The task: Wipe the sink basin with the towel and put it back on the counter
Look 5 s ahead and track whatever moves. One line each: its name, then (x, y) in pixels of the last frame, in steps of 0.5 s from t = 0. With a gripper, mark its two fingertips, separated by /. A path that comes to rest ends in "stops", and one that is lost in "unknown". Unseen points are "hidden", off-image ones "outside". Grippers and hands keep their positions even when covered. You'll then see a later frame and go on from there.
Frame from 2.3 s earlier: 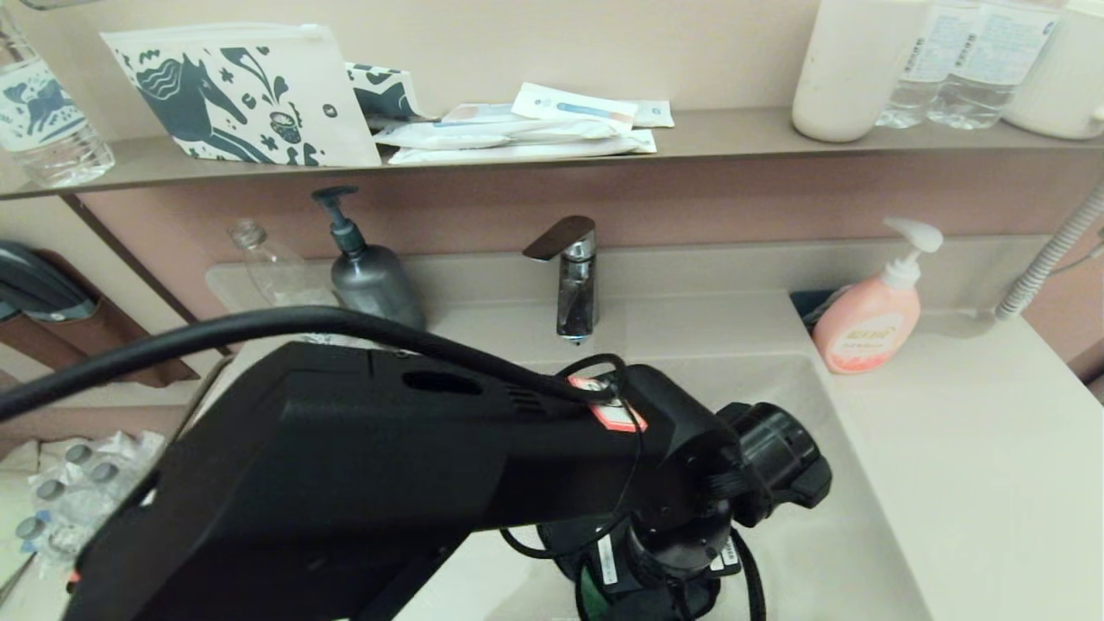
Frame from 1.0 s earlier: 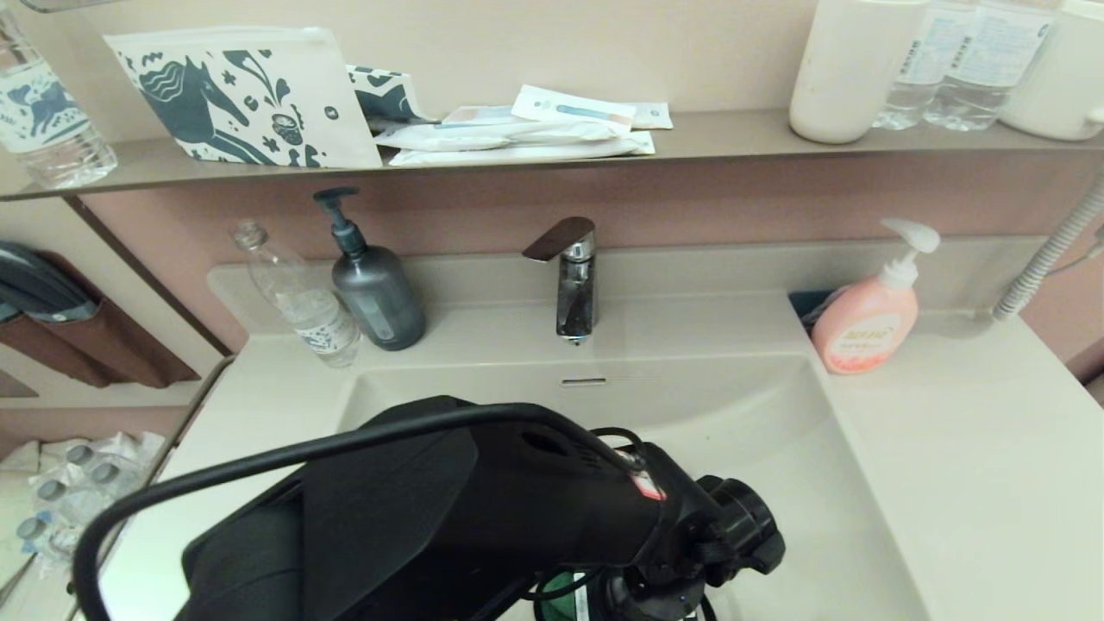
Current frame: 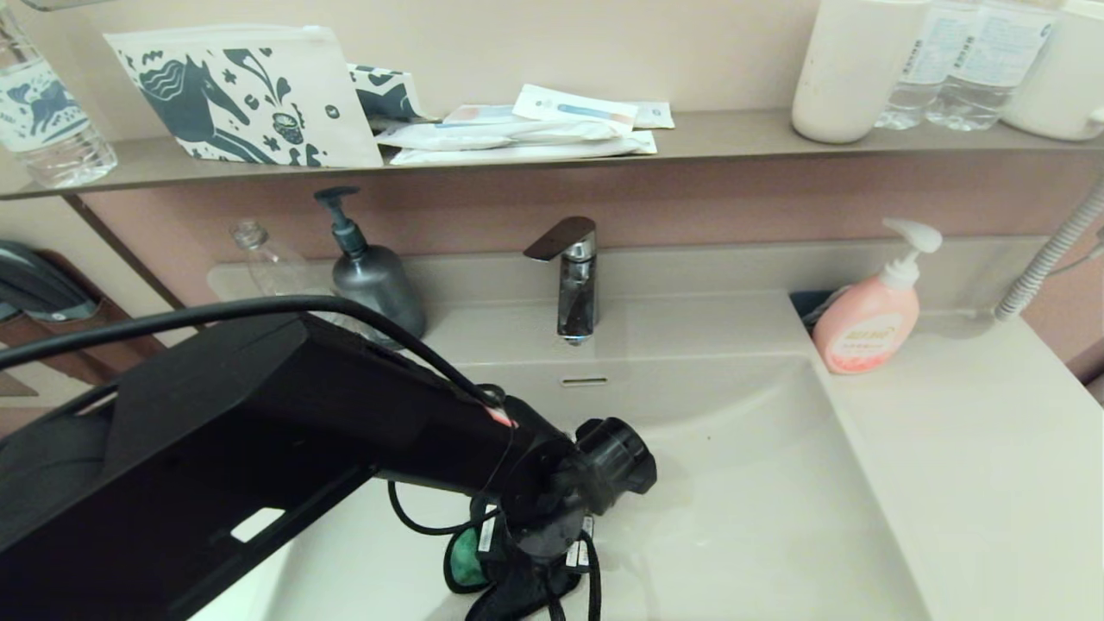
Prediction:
green and dark grey towel: (509, 554) (496, 548) (483, 542) (468, 521) (473, 493) (504, 473) (530, 467) (554, 469) (587, 477) (633, 488) (636, 480)
robot's left gripper: (528, 543)/(530, 544) (513, 541)/(516, 541) (492, 537)/(495, 538) (473, 507)/(476, 507) (492, 477)/(494, 478) (525, 455)/(527, 455) (560, 452)/(562, 452) (591, 456)/(594, 456) (622, 459)/(624, 459) (659, 454)/(662, 453) (656, 439)/(658, 439)

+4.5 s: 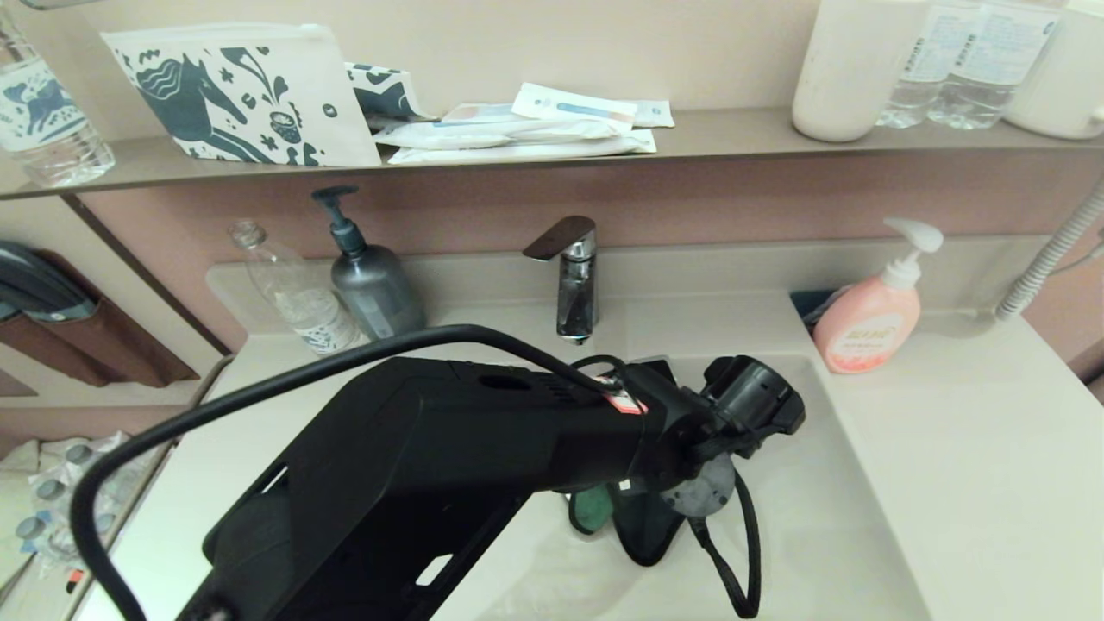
green and dark grey towel: (633, 488) (636, 481) (625, 481) (602, 478) (576, 479) (544, 488) (490, 521) hidden hidden hidden (628, 592)
robot's left gripper: (658, 454)/(660, 454) (658, 441)/(660, 440) (627, 447)/(629, 446) (587, 460)/(590, 459) (549, 464)/(551, 464) (509, 463)/(511, 463) (453, 496)/(455, 495) (435, 551)/(438, 551) (480, 589)/(483, 589) (547, 563)/(550, 563) (612, 551)/(615, 551)

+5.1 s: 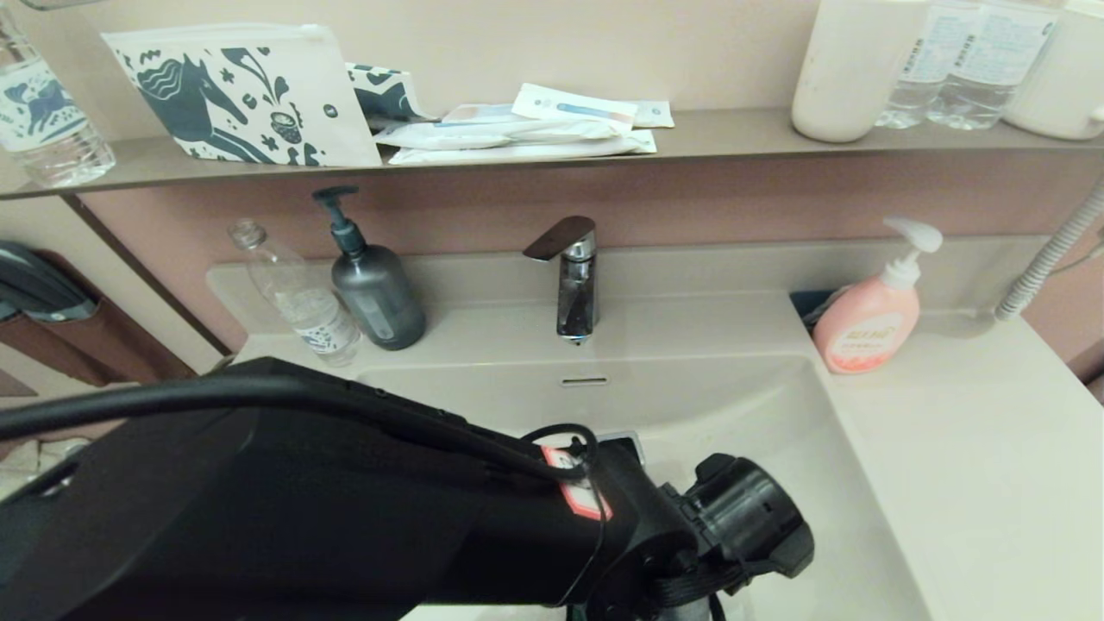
green and dark grey towel: (628, 592) (667, 538) (669, 518) (676, 518) (669, 564) hidden hidden (542, 612) (498, 602) (427, 578) (415, 511)
robot's left gripper: (623, 546)/(626, 546) (665, 492)/(668, 492) (673, 457)/(676, 457) (687, 458)/(690, 458) (680, 514)/(682, 514) (640, 588)/(643, 588) (591, 579)/(594, 579) (540, 552)/(543, 552) (510, 548)/(512, 548) (449, 533)/(452, 534) (405, 466)/(408, 467)

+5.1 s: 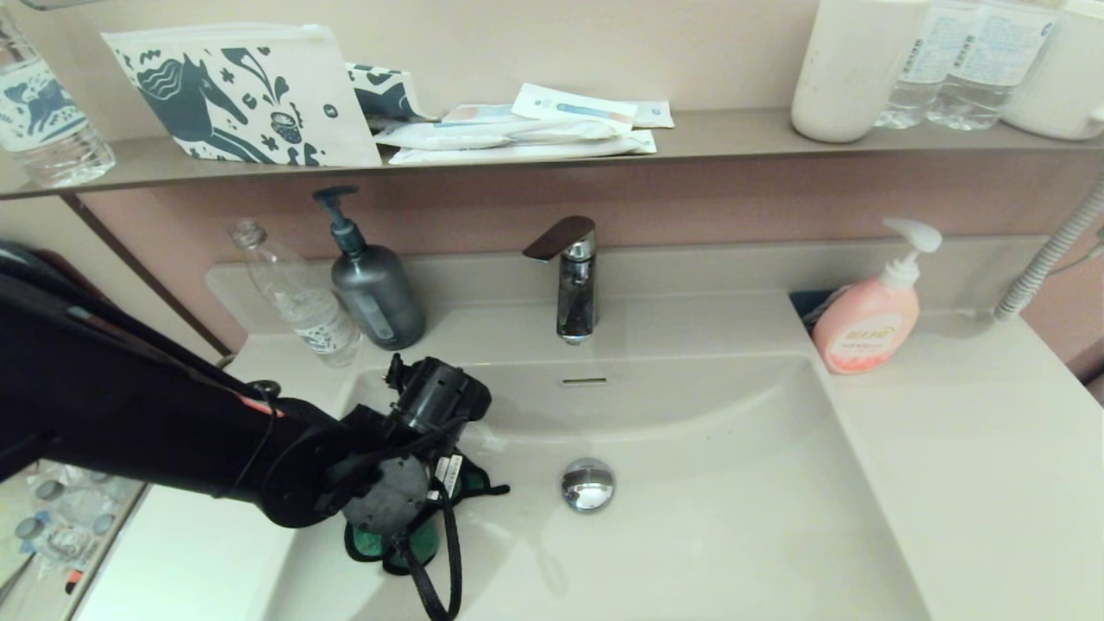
green and dark grey towel: (414, 502) (419, 493) (424, 485) (401, 465) (378, 446) (335, 464) (290, 487) (278, 505) (269, 499) (261, 482) (250, 497)
robot's left gripper: (402, 458)/(405, 459) (412, 436)/(415, 436) (413, 454)/(416, 454) (376, 445)/(379, 446) (350, 408)/(353, 409) (322, 405)/(324, 406) (277, 486)/(280, 487) (251, 492)/(254, 493) (245, 458)/(249, 459) (241, 441)/(245, 442) (241, 467)/(244, 468)

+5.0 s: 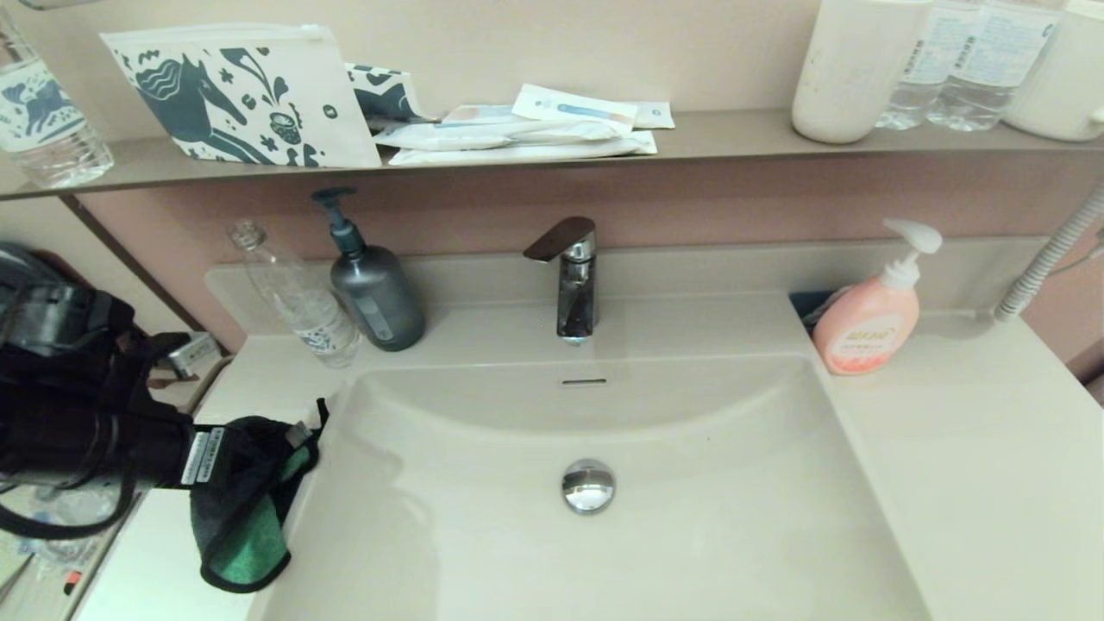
green and dark grey towel: (250, 497) (261, 492) (272, 487) (248, 527) (222, 574) (215, 568) (238, 516) (274, 448) (288, 436) (266, 480) (210, 549)
robot's left gripper: (241, 467)/(244, 468) (294, 441)/(296, 441) (311, 448)/(313, 448) (278, 502)/(281, 502) (235, 561)/(238, 561) (211, 573)/(214, 573) (260, 479)/(263, 479) (301, 418)/(303, 418) (325, 411)/(327, 411) (306, 459)/(308, 459) (226, 540)/(229, 540)

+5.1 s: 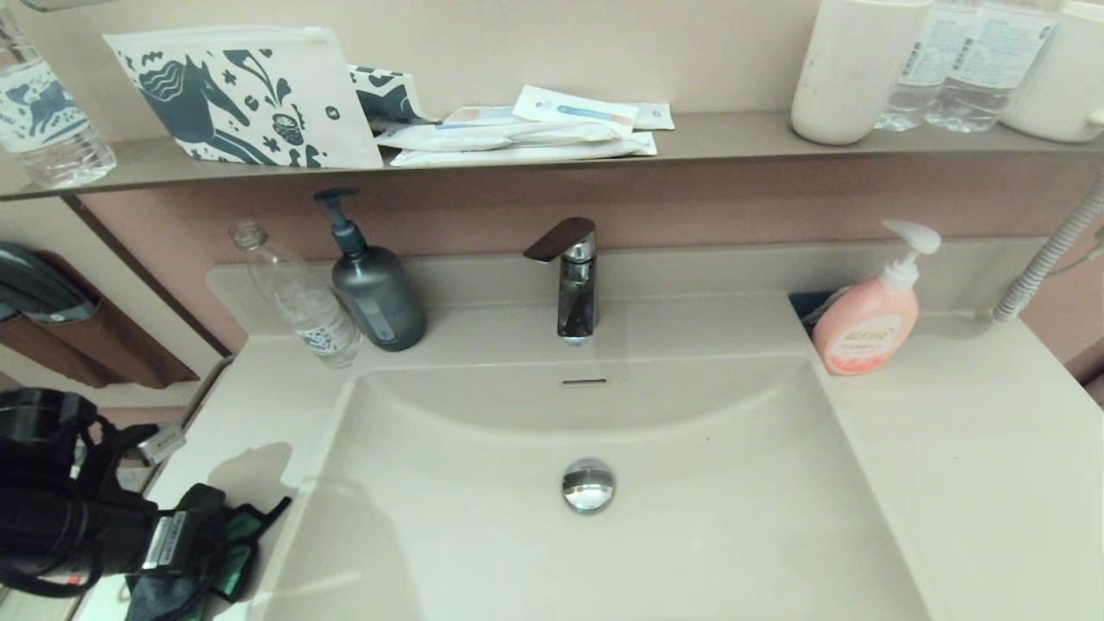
green and dark grey towel: (193, 569) (188, 552) (204, 492) (217, 464) (189, 499) (163, 558) (168, 546) (176, 532) (220, 489) (251, 451) (262, 452)
robot's left gripper: (204, 555)/(207, 555) (198, 531)/(201, 531) (225, 463)/(227, 464) (237, 435)/(240, 435) (203, 478)/(206, 478) (173, 545)/(175, 545) (175, 525)/(178, 525) (176, 497)/(179, 497) (233, 449)/(236, 449) (252, 407)/(254, 407) (226, 406)/(271, 410)

